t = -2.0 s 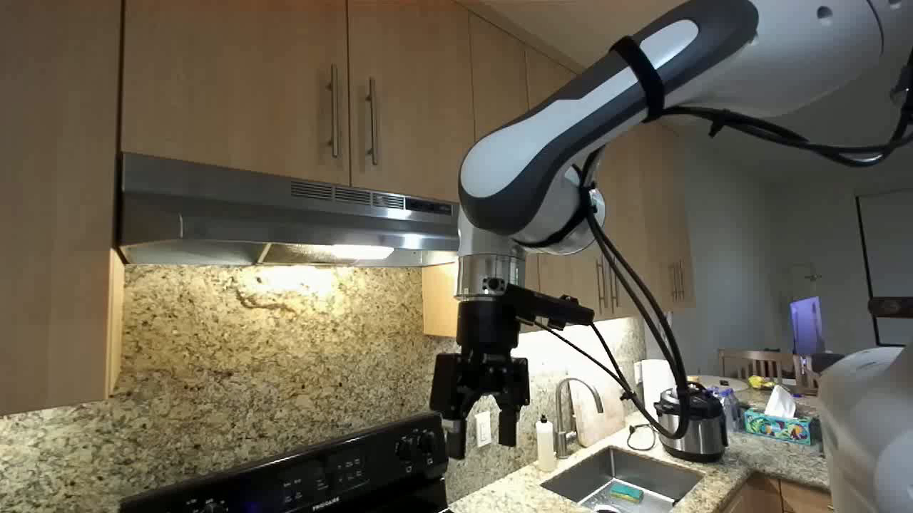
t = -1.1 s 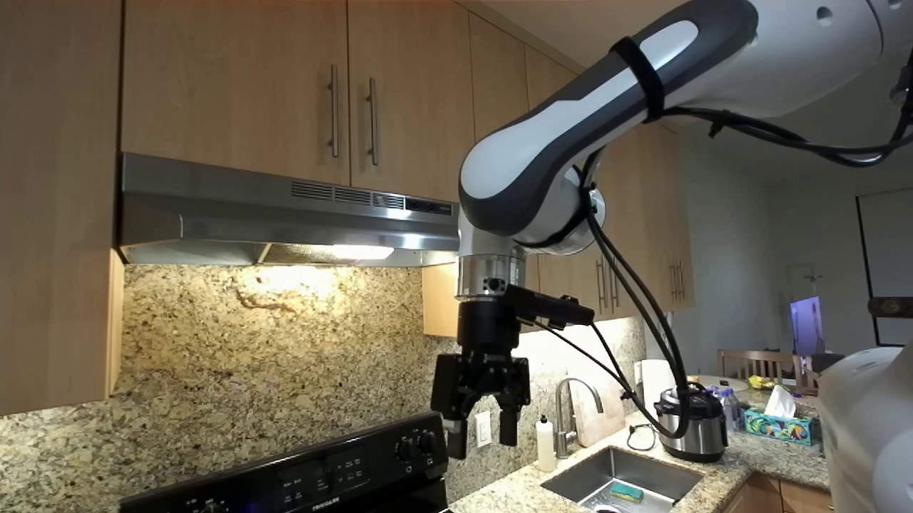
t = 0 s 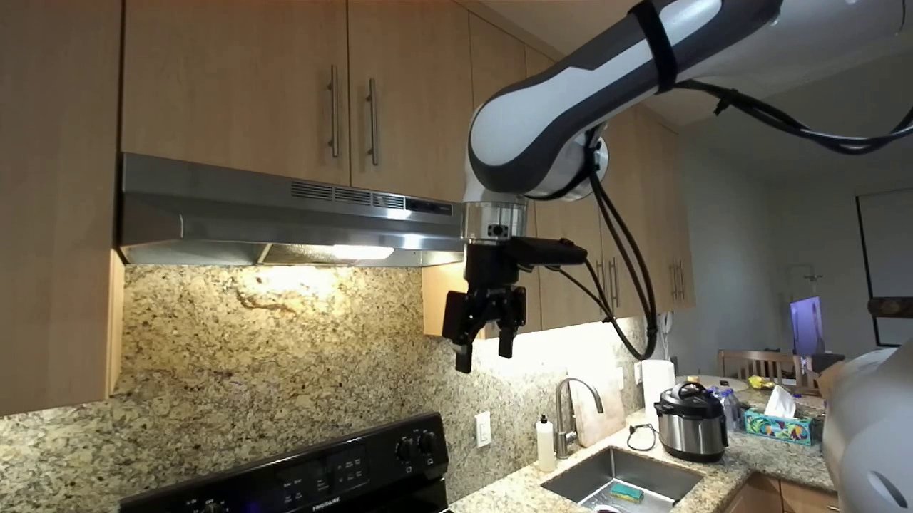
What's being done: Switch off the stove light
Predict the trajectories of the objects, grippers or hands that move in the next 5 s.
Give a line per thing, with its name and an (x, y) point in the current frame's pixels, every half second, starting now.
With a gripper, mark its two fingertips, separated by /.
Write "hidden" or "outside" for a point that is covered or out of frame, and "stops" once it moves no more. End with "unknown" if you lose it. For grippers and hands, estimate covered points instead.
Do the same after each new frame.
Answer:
gripper: (504, 357)/(465, 370) (478, 312)/(437, 321) (461, 280)/(418, 286) (452, 252)/(408, 256) (448, 234)/(404, 236) (448, 234)/(404, 236) (450, 228)/(407, 229) (457, 197)/(416, 199) (449, 183)/(410, 184) (440, 177)/(403, 173) (447, 189)/(412, 184)

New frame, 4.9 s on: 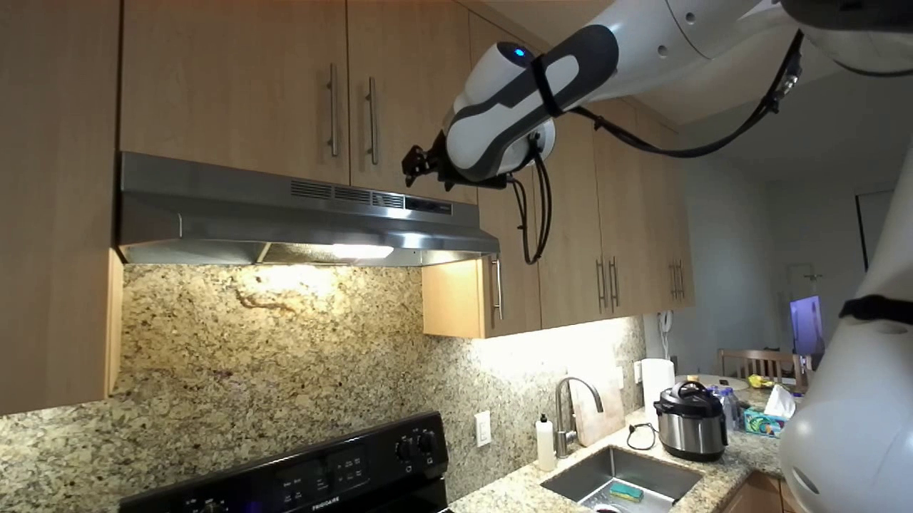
gripper: (445, 189)/(409, 184) (447, 189)/(411, 185) (450, 197)/(415, 192) (440, 201)/(406, 192) (441, 202)/(409, 193) (433, 204)/(402, 194) (429, 208)/(398, 196) (433, 205)/(402, 195) (438, 205)/(408, 195) (431, 199)/(401, 189) (428, 198)/(398, 189)

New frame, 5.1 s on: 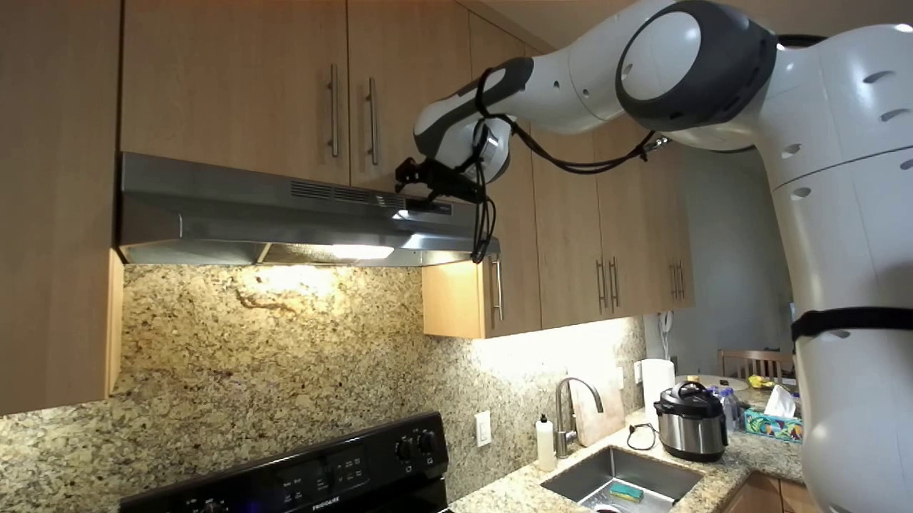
gripper: (428, 200)/(398, 190) (429, 204)/(399, 194) (432, 205)/(402, 196) (435, 207)/(405, 198) (440, 219)/(410, 212) (437, 219)/(408, 211) (434, 195)/(404, 185) (431, 197)/(402, 188) (430, 205)/(401, 196) (431, 205)/(401, 197) (437, 209)/(408, 201)

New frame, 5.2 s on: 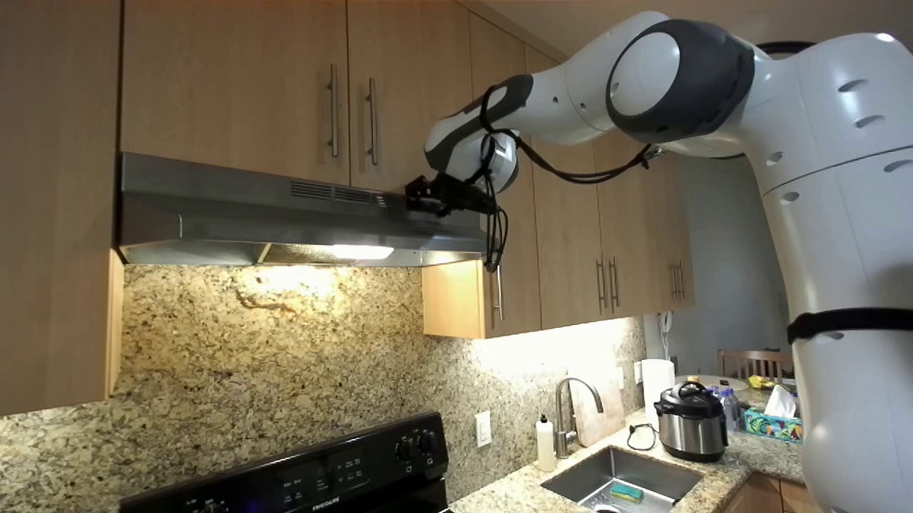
gripper: (441, 215)/(412, 208) (440, 215)/(411, 207) (435, 207)/(406, 199) (416, 193)/(386, 183) (421, 206)/(391, 197) (430, 210)/(400, 202) (434, 210)/(405, 203) (433, 208)/(404, 200) (435, 210)/(405, 203) (433, 209)/(404, 202) (428, 198)/(398, 190)

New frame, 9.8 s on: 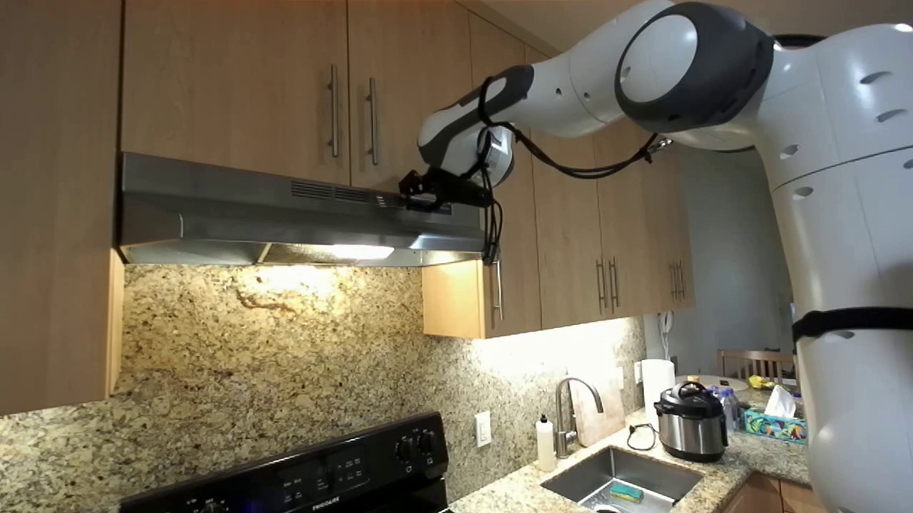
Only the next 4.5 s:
gripper: (433, 209)/(404, 203) (439, 212)/(410, 209) (437, 209)/(408, 204) (444, 186)/(413, 182) (448, 181)/(416, 179) (450, 186)/(414, 184) (478, 201)/(437, 198) (492, 232)/(450, 230) (490, 232)/(449, 231) (480, 288)/(438, 289)

